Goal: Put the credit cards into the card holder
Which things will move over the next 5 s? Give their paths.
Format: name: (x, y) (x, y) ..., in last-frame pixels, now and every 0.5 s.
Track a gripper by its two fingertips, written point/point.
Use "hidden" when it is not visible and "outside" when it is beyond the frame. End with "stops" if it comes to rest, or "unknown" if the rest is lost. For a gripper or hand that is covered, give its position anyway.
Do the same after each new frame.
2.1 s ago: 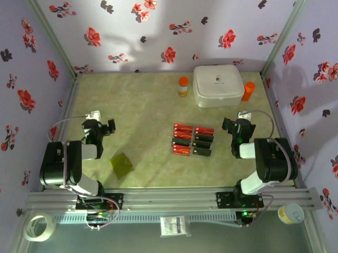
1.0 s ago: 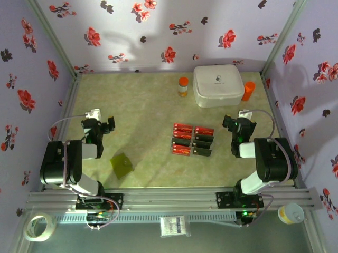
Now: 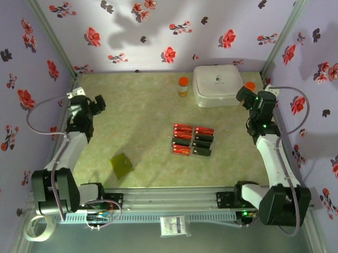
clear rack of red and black cards: (193, 140) (193, 140) (193, 140) (193, 139) (192, 133) (191, 125) (190, 122) (190, 119) stops
robot's left gripper: (78, 105)/(97, 98) (91, 114)/(109, 106) (96, 117)/(113, 109) (98, 119)/(116, 111) (101, 120)/(118, 112) (102, 121)/(119, 113) (104, 123)/(121, 115) (103, 132)/(119, 123) (103, 135)/(119, 126) stops
robot's right gripper: (245, 90)/(262, 101) (188, 144)/(202, 145) (175, 163)/(191, 164) (174, 155)/(190, 156) (174, 146)/(190, 149) (174, 136)/(190, 139) (163, 135)/(177, 137) (146, 158)/(155, 158) (134, 167)/(140, 168) (130, 166)/(135, 167) (128, 166)/(131, 167)

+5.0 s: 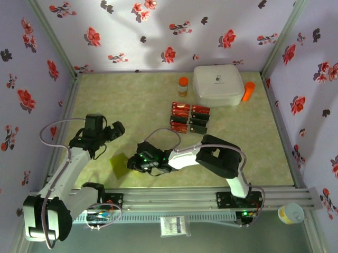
olive green card holder: (121, 166) (123, 163) (140, 131) (148, 120) (149, 119) (149, 119) (148, 119) (148, 121) (148, 124) (148, 126) (150, 118)
robot's left gripper: (104, 137)/(120, 128) (105, 137)/(121, 128) (119, 127)/(131, 117) (134, 118)/(141, 106) (141, 112)/(145, 103) (144, 110)/(146, 105) (146, 110)/(147, 109) (146, 114)/(147, 113) (146, 116)/(147, 115) (148, 118)/(148, 117) (147, 108)/(148, 107)
robot's right gripper: (128, 166)/(131, 167) (131, 164)/(131, 164) (147, 131)/(148, 131) (156, 121)/(157, 121) (156, 120)/(156, 120) (157, 121)/(157, 121) (160, 123)/(161, 125) (159, 117)/(169, 119) (149, 124)/(159, 124) (156, 126)/(162, 126) (180, 137)/(187, 137)

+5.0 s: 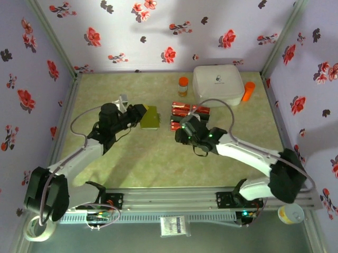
olive green card holder: (150, 118) (152, 117) (154, 112) (157, 108) (159, 106) (160, 105) (160, 109) (162, 118) (165, 126) (165, 133) (164, 140)
robot's left gripper: (148, 109)/(148, 108) (150, 108)/(151, 107) (153, 104)/(153, 103) (156, 100)/(156, 99) (157, 96)/(157, 95) (157, 96)/(157, 95) (156, 102)/(158, 92) (144, 104)/(154, 96) (146, 119)/(166, 120) (138, 126)/(157, 127) (137, 133)/(156, 136)
robot's right gripper: (179, 135)/(187, 136) (163, 115)/(174, 120) (167, 115)/(171, 118) (167, 111)/(170, 114) (168, 107)/(168, 111) (167, 107)/(167, 107) (168, 110)/(168, 110) (172, 118)/(172, 118) (173, 124)/(173, 124) (173, 127)/(173, 128) (171, 136)/(171, 137)

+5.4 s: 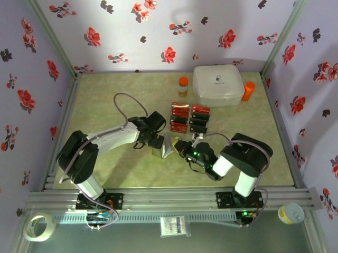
robot's left gripper: (139, 138)/(157, 143) (138, 139)/(155, 145) (137, 139)/(154, 146) (137, 139)/(154, 146) (137, 139)/(154, 146) (137, 139)/(154, 146) (137, 139)/(154, 146) (137, 140)/(154, 146) (140, 131)/(159, 134) (154, 128)/(172, 132) (158, 131)/(175, 137)
robot's right gripper: (173, 143)/(174, 143) (176, 147)/(176, 147) (176, 149)/(177, 151) (177, 147)/(180, 152) (180, 130)/(185, 134) (171, 141)/(171, 141) (168, 144)/(168, 144) (171, 149)/(171, 149) stops

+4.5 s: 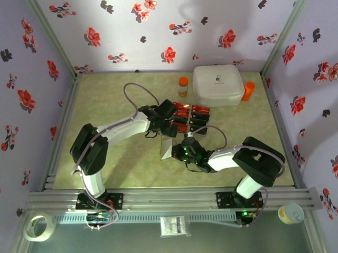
olive green card holder: (168, 149) (167, 149) (166, 149) (165, 150) (161, 151) stops
robot's left gripper: (154, 128)/(172, 132) (158, 130)/(175, 136) (151, 133)/(168, 140) (141, 136)/(158, 144) (137, 138)/(153, 147) (133, 138)/(149, 147) (133, 138)/(149, 147) (133, 138)/(149, 147) (133, 137)/(149, 146) (136, 134)/(151, 144) (136, 134)/(151, 144)
robot's right gripper: (172, 150)/(172, 150) (171, 150)/(171, 150) (171, 150)/(171, 150) (171, 150)/(171, 150) (171, 150)/(171, 150) (174, 145)/(176, 146) (168, 144)/(176, 145) (170, 147)/(181, 147) (178, 147)/(179, 147) (185, 151)/(186, 151) (184, 144)/(184, 144)

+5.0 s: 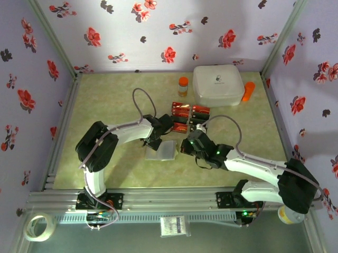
robot's left gripper: (136, 134)/(151, 144) (134, 135)/(150, 144) (134, 135)/(150, 144) (142, 131)/(161, 137) (161, 137)/(177, 132) (159, 145)/(174, 138) (151, 146)/(168, 142) (148, 147)/(165, 144) (146, 148)/(163, 146) stops
robot's right gripper: (183, 144)/(184, 144) (166, 145)/(167, 145) (174, 150)/(174, 150) (173, 150)/(173, 150) (173, 150)/(173, 150) (173, 150)/(173, 150) (175, 151)/(175, 151) (178, 146)/(178, 146) (184, 135)/(185, 135) (181, 121)/(188, 119) (178, 125)/(184, 122)

